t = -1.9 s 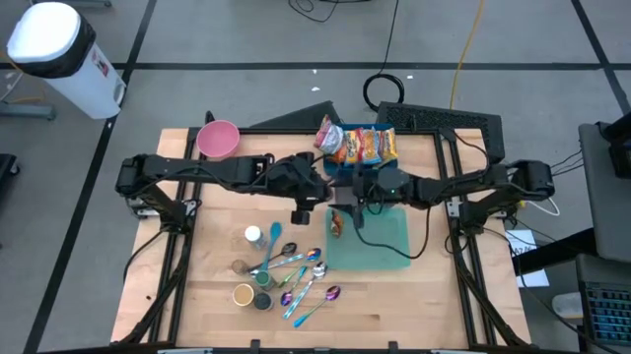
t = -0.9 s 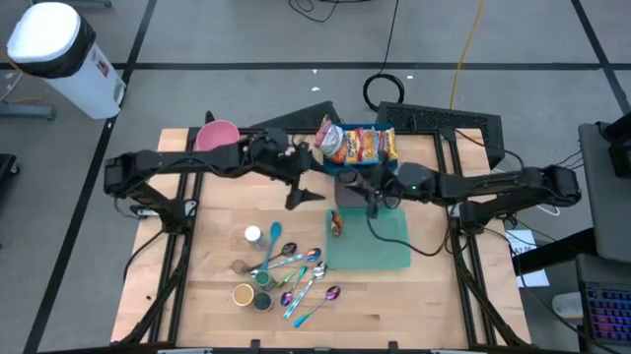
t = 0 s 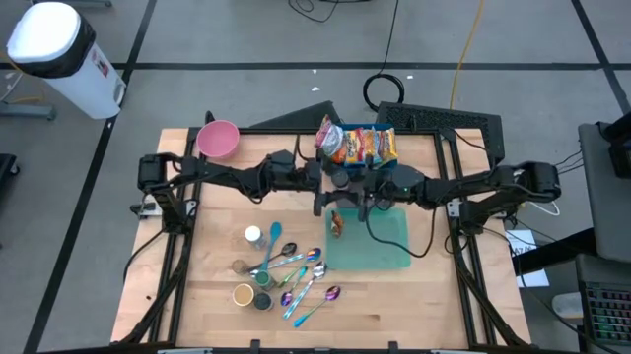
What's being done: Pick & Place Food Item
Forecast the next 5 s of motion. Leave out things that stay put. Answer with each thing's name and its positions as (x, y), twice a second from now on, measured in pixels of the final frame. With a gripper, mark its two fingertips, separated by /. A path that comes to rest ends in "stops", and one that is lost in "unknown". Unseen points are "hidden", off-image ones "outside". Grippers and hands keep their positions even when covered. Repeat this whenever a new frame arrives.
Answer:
black-capped spice jar: (340, 183) (338, 186) (339, 186) (342, 188) (357, 195) (371, 205) (383, 218) stops
robot's left gripper: (351, 174)/(351, 194) (346, 182)/(346, 191) (343, 183)/(343, 192) (342, 183)/(342, 191) (339, 181)/(339, 200) (320, 169)/(321, 193) (318, 170)/(320, 192) (319, 170)/(320, 192) (310, 165)/(312, 188) (269, 183)/(270, 204) (260, 219)/(257, 239)
robot's right gripper: (333, 188)/(335, 178) (351, 188)/(355, 172) (341, 184)/(346, 163) (332, 190)/(335, 171) (340, 184)/(342, 171) (371, 216)/(372, 204) (383, 228)/(384, 216) (386, 221)/(389, 210) (385, 224)/(390, 201) (389, 211)/(393, 184) (387, 210)/(392, 182)

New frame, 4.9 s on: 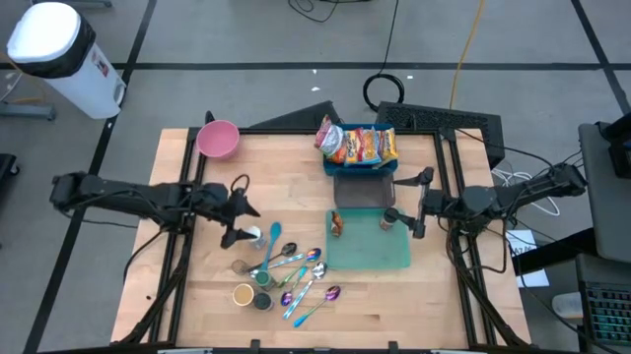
white-capped shaker: (256, 237) (258, 236) (263, 221) (263, 220) (265, 219) (266, 217) (265, 215) (282, 200) (316, 196) (328, 196) (329, 196)
robot's left gripper: (260, 216)/(257, 237) (261, 217)/(257, 239) (257, 212)/(258, 233) (254, 209)/(257, 229) (260, 208)/(262, 229) (267, 207)/(268, 228) (270, 208)/(271, 226) (282, 196)/(285, 208) (321, 190)/(321, 204) (330, 191)/(330, 204) (330, 191)/(331, 204)
robot's right gripper: (388, 210)/(393, 182) (385, 211)/(389, 184) (385, 211)/(390, 183) (385, 211)/(390, 183) (385, 211)/(390, 183) (385, 210)/(390, 182) (385, 210)/(390, 182) (385, 207)/(390, 179) (349, 202)/(355, 176) (325, 205)/(329, 181) (322, 203)/(326, 181)

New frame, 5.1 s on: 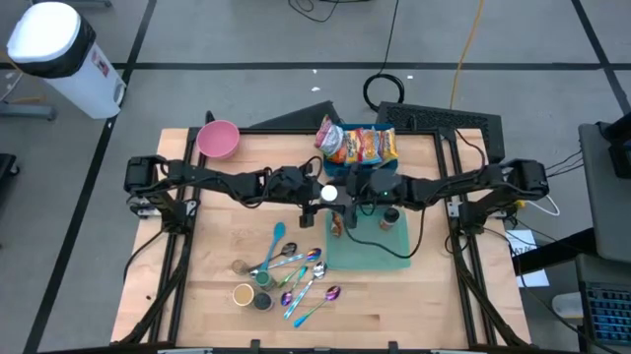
white-capped shaker: (329, 197) (333, 193) (356, 195) (353, 218) stops
green-capped spice jar: (264, 280) (264, 280) (264, 280) (264, 280) (264, 280) (264, 280) (264, 280) (264, 279) (265, 279) (268, 277) (270, 268)
robot's left gripper: (330, 191)/(331, 204) (330, 189)/(331, 205) (316, 183)/(316, 201) (316, 183)/(317, 198) (316, 183)/(317, 198) (314, 182)/(317, 196) (298, 226)/(294, 242) (275, 268)/(272, 286) (266, 266)/(263, 289) (268, 261)/(264, 284) (272, 259)/(270, 273)
robot's right gripper: (323, 202)/(326, 183) (324, 197)/(327, 185) (354, 200)/(356, 187) (347, 222)/(348, 210) (342, 224)/(343, 211) (344, 225)/(346, 204) (361, 223)/(359, 199) (371, 253)/(364, 227) (366, 256)/(361, 230) stops

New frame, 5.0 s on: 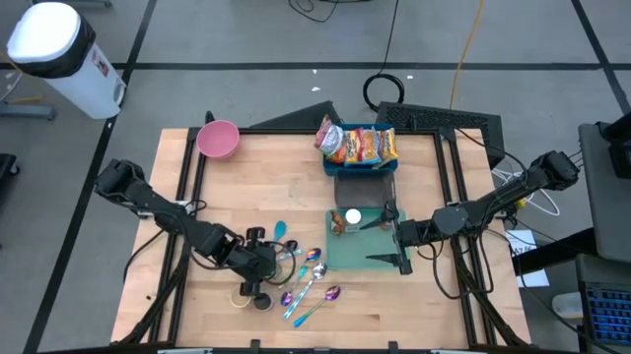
green-capped spice jar: (270, 267) (290, 249) (308, 234) (319, 230) (332, 231) (325, 231) (325, 229) (322, 229) (318, 230) (325, 237) (333, 237)
robot's left gripper: (272, 258)/(271, 272) (294, 243)/(293, 258) (306, 222)/(307, 237) (303, 215)/(304, 240) (317, 212)/(318, 244) (329, 213)/(329, 245) (331, 220)/(327, 252) (333, 220)/(331, 248) (330, 229)/(328, 244) (331, 231)/(330, 246) (339, 234)/(339, 249)
robot's right gripper: (366, 256)/(360, 230) (342, 250)/(341, 225) (310, 247)/(312, 223) (315, 238)/(317, 224) (328, 235)/(330, 221) (321, 239)/(321, 225) (321, 239)/(321, 224) (317, 241)/(317, 226) (323, 245)/(323, 225) (332, 248)/(333, 218) (324, 242)/(326, 218)

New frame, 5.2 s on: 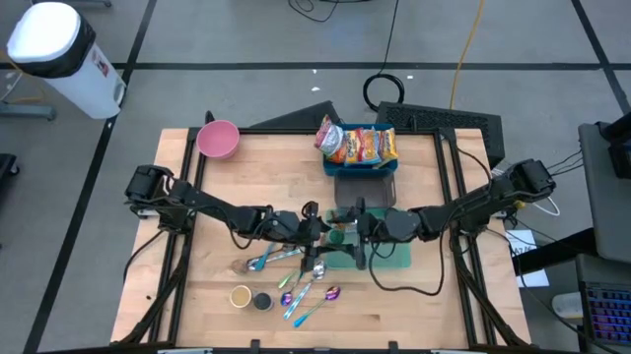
green-capped spice jar: (335, 238) (336, 237) (351, 231) (367, 226) (370, 220) stops
robot's left gripper: (339, 235)/(338, 249) (340, 234)/(339, 248) (340, 233)/(339, 250) (324, 224)/(321, 249) (322, 216)/(321, 237) (322, 216)/(320, 238) (321, 216)/(319, 238) (295, 247)/(286, 271) (261, 281)/(242, 302) (274, 276)/(265, 300) (240, 272)/(235, 295)
robot's right gripper: (327, 243)/(328, 222) (330, 244)/(331, 226) (330, 242)/(331, 228) (361, 231)/(364, 217) (367, 226)/(369, 214) (364, 222)/(367, 208) (363, 223)/(366, 206) (373, 239)/(372, 219) stops

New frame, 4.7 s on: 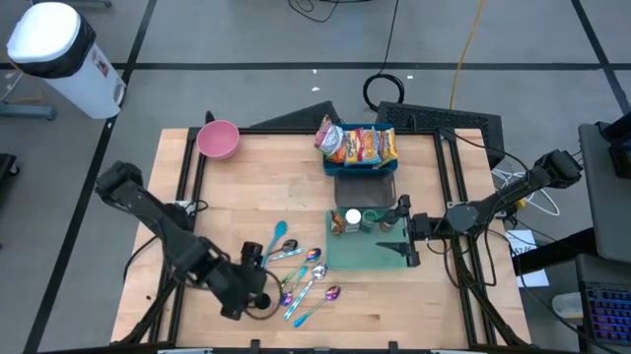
tan-lidded canister: hidden hidden hidden hidden hidden hidden hidden hidden (324, 248) (328, 241) (333, 235)
robot's left gripper: (268, 274)/(260, 298) (233, 275)/(230, 297) (237, 280)/(233, 301) (241, 274)/(237, 301) (242, 277)/(235, 306) (243, 275)/(238, 299) (239, 269)/(237, 289) (280, 243)/(279, 265) (317, 233)/(313, 254) (318, 227)/(315, 248) (320, 223)/(318, 245)
robot's right gripper: (377, 243)/(374, 222) (376, 243)/(374, 223) (376, 243)/(374, 223) (376, 243)/(374, 223) (376, 243)/(374, 223) (376, 243)/(374, 223) (376, 243)/(374, 223) (377, 243)/(374, 222) (372, 237)/(372, 217) (334, 254)/(335, 231) (324, 249)/(325, 228)

